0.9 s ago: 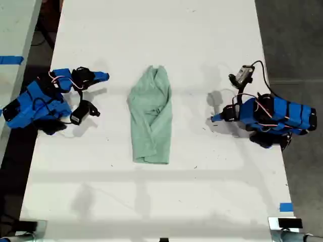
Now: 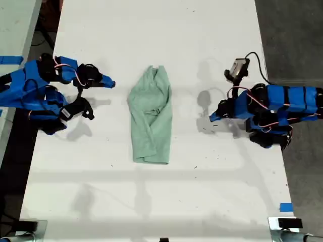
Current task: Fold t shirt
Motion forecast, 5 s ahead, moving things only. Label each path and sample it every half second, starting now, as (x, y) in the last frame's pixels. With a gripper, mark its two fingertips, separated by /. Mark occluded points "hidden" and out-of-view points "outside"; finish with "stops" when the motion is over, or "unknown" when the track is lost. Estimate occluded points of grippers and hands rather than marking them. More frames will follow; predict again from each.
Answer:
green t-shirt: (151, 116) (151, 116) (151, 116) (150, 116) (150, 111) (151, 101) stops
robot's left gripper: (118, 84)/(118, 84) (145, 131)/(154, 132) (142, 161)/(151, 162) (148, 163)/(149, 163) (145, 161)/(145, 162) (145, 97)/(146, 97) (102, 16)/(107, 13) (90, 56)/(90, 56) (113, 99)/(113, 99) (113, 113)/(114, 113) (105, 134)/(105, 134)
robot's right gripper: (213, 119)/(212, 118) (176, 138)/(168, 140) (172, 149)/(158, 154) (169, 152)/(159, 155) (162, 156)/(161, 156) (161, 104)/(160, 105) (196, 55)/(183, 52) (216, 98)/(216, 98) (218, 122)/(217, 122) (216, 118)/(214, 119) (216, 118)/(214, 119)

